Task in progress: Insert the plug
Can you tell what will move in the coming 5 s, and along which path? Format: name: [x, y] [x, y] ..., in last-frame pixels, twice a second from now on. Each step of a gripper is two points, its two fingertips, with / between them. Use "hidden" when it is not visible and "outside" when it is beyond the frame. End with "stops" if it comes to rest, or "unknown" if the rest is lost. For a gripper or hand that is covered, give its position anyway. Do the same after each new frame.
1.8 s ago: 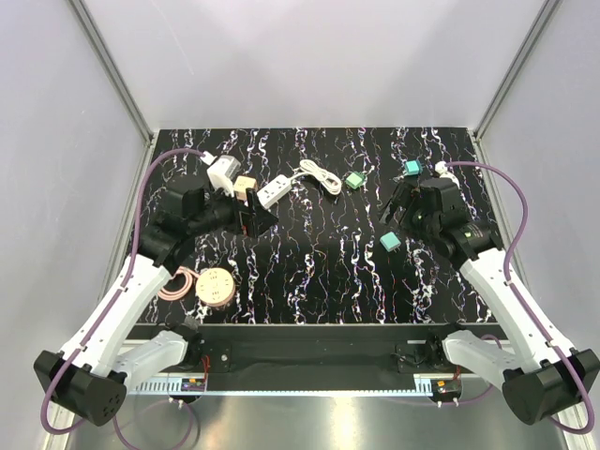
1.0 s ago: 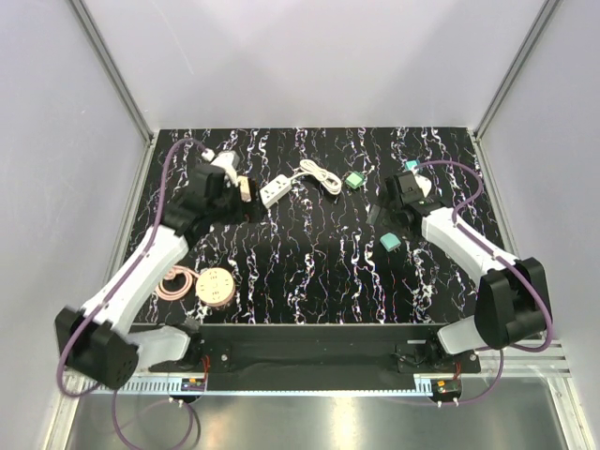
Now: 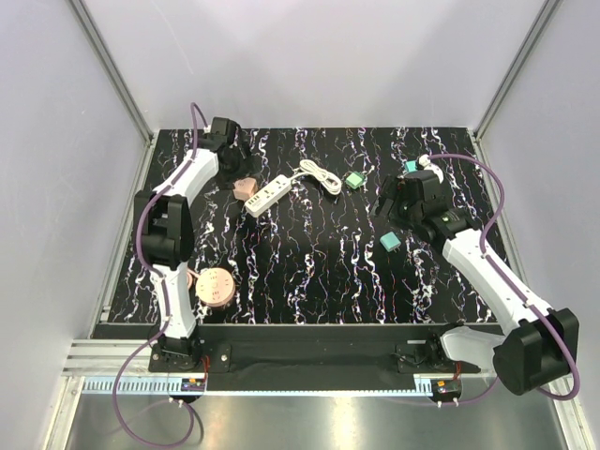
pink cube plug adapter: [245, 188] [245, 188] [246, 184] [247, 179] [283, 181] [304, 180] [303, 200] [304, 221] [306, 230] [308, 231] [320, 233]
robot's left gripper: [234, 187]/[256, 176] [233, 195]/[256, 182] [235, 192]/[258, 183] [234, 177]/[258, 173] [284, 180]/[295, 187] [300, 182]/[313, 178] [294, 202]/[310, 195] [299, 224]/[313, 218] [302, 229]/[315, 222] [307, 231]/[320, 224] [288, 206]/[302, 198]
robot's right gripper: [372, 207]/[400, 219] [371, 208]/[399, 219] [368, 211]/[396, 222] [360, 215]/[387, 224] [352, 227]/[375, 230] [334, 204]/[357, 202] [323, 210]/[349, 200] [306, 239]/[328, 218] [303, 242]/[324, 216] [300, 238]/[318, 216] [310, 241]/[331, 226]

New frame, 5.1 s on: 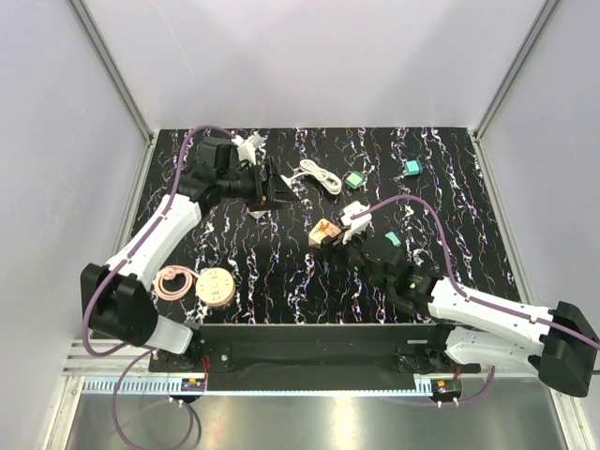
pink cube plug adapter: [324, 234] [330, 216] [321, 213] [312, 204] [310, 207] [312, 210] [311, 240] [312, 250] [314, 245] stops
robot's left gripper: [282, 205]/[298, 199] [265, 211]/[284, 211] [266, 214]/[287, 235] [286, 207]/[308, 230] [299, 204]/[319, 223] [305, 205]/[321, 221] [302, 230]/[311, 250] [304, 242]/[307, 258] [311, 236]/[313, 248] [311, 234]/[312, 244] [308, 231]/[310, 241]
robot's right gripper: [312, 245]/[332, 232] [319, 220]/[336, 221] [308, 213]/[322, 222] [301, 202]/[308, 215] [300, 206]/[306, 219] [301, 208]/[308, 220] [320, 233]/[334, 228] [327, 268]/[330, 241] [318, 254]/[320, 233] [314, 246]/[316, 231] [313, 245]/[315, 231]

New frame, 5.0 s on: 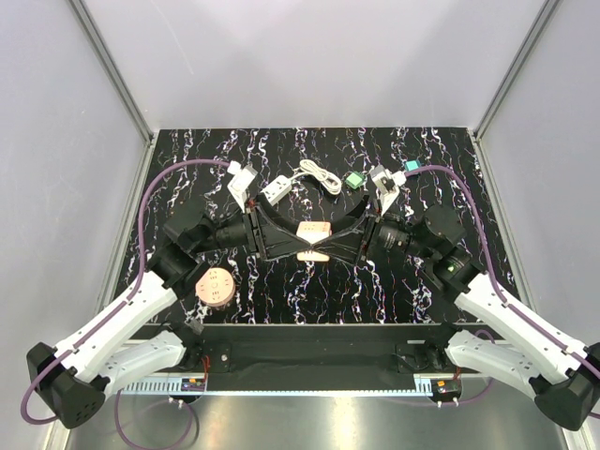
pink cube plug adapter: [313, 241] [310, 229] [314, 218] [318, 215] [323, 219] [336, 224] [337, 219] [320, 214] [310, 212] [307, 213] [306, 215]
white power strip: [269, 196] [269, 196] [269, 196] [270, 196] [273, 197] [295, 218] [301, 226] stops
small green plug: [355, 180] [355, 180] hidden hidden [355, 180] hidden hidden hidden hidden [374, 173] [374, 173]
robot's left gripper: [309, 232]/[310, 241] [260, 204]/[276, 203] [236, 178]/[255, 171] [249, 198]/[273, 201] [254, 206]/[270, 210] [277, 224]/[290, 231] [271, 215]/[297, 228] [216, 188]/[238, 175] [242, 204]/[252, 183] [237, 199]/[245, 177] [236, 199]/[244, 177]
robot's right gripper: [313, 245]/[315, 231] [307, 229]/[319, 219] [308, 215]/[325, 207] [315, 216]/[332, 207] [320, 220]/[337, 210] [330, 229]/[348, 220] [338, 221]/[356, 213] [313, 214]/[327, 202] [305, 215]/[316, 201] [298, 216]/[310, 204] [299, 220]/[311, 209]

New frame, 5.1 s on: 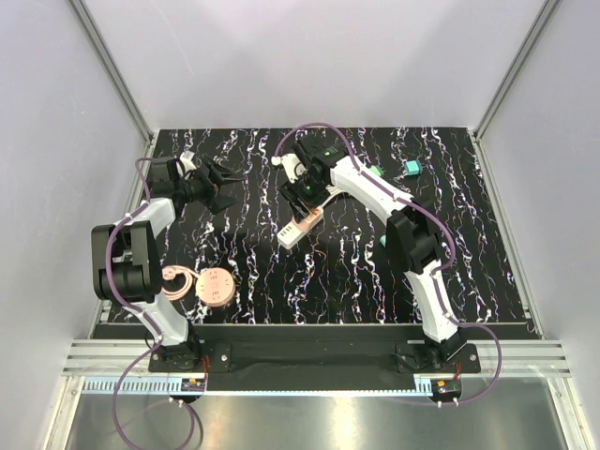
pink cube plug adapter: [306, 216] [305, 217] [305, 217] [304, 218] [303, 221] [302, 223] [299, 224] [297, 227] [296, 230] stops
white power strip: [301, 226] [301, 226] [301, 226] [301, 227] [301, 227] [301, 229] [300, 229] [298, 231] [298, 234] [298, 238] [299, 240]
robot's right gripper: [299, 221]/[310, 210] [296, 219]/[309, 209] [297, 219]/[310, 208] [296, 220]/[309, 211] [292, 222]/[306, 211] [292, 220]/[308, 212] [291, 218]/[308, 213] [289, 222]/[308, 220] [288, 221]/[307, 220] [291, 237]/[319, 230] [295, 216]/[307, 212]

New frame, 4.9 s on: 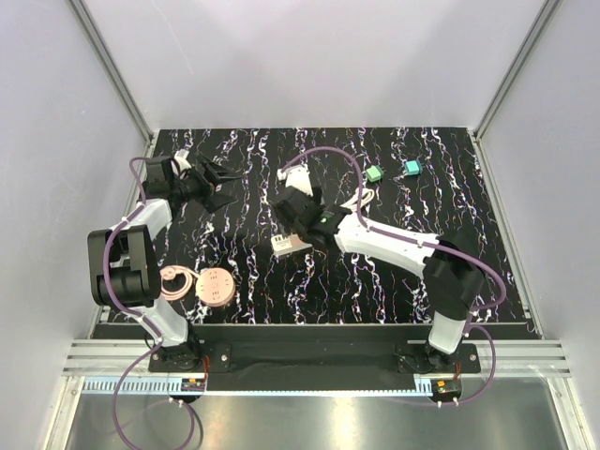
pink cube plug adapter: [299, 233] [299, 233] [299, 233] [299, 233] [299, 233] [295, 222] [281, 185] [281, 151] stops
white power strip: [299, 240] [299, 240] [299, 240] [299, 240] [299, 240] [295, 230] [283, 194] [283, 161] stops
round pink socket with cord: [215, 287] [215, 287] [215, 287] [215, 287] [215, 287] [215, 287] [215, 287] [215, 287] [215, 287] [215, 287] [239, 269]
robot's left gripper: [232, 197]/[239, 175] [230, 196]/[238, 174] [230, 196]/[238, 174] [230, 195]/[237, 174] [230, 195]/[237, 174] [230, 195]/[237, 174] [228, 195]/[236, 174] [194, 193]/[215, 173] [178, 264]/[191, 239] [182, 292]/[196, 267] [221, 263]/[242, 244]
robot's right gripper: [290, 220]/[313, 213] [298, 229]/[298, 229] [295, 230]/[300, 229] [318, 210]/[338, 218] [318, 218]/[334, 233] [315, 227]/[325, 240] [302, 190]/[307, 197] [291, 159]/[300, 168] [312, 180]/[324, 188] [317, 185]/[330, 192] [317, 189]/[331, 195]

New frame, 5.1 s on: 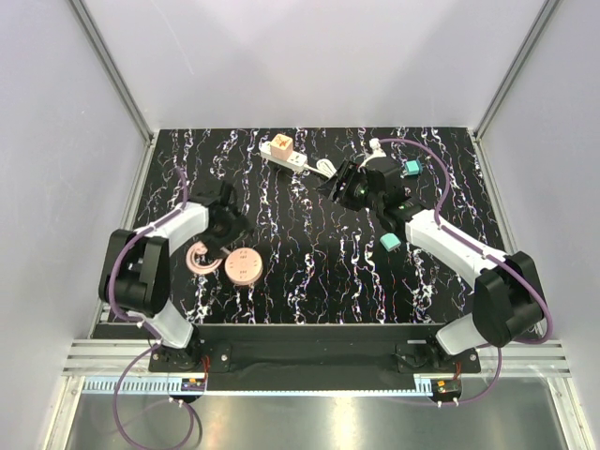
round pink socket with cord: [243, 266] [251, 257] stops
small green plug: hidden hidden [373, 173] [373, 173] [374, 175] [376, 177] [365, 186] [308, 229] [293, 226] stops
robot's left gripper: [227, 255]/[249, 237] [230, 222]/[256, 205] [204, 161]/[235, 163] [246, 204]/[273, 210] [245, 206]/[273, 211] [246, 208]/[273, 212] [246, 209]/[273, 212] [260, 219]/[282, 214] [272, 221]/[288, 213] [286, 221]/[290, 218] [290, 225]/[294, 222]
robot's right gripper: [318, 190]/[332, 195] [337, 202]/[355, 208] [376, 192]/[398, 201] [384, 183]/[402, 186] [370, 169]/[388, 167] [370, 172]/[382, 170] [362, 181]/[376, 181] [303, 238]/[316, 233] [286, 224]/[299, 219] [286, 224]/[299, 220] [285, 229]/[308, 220]

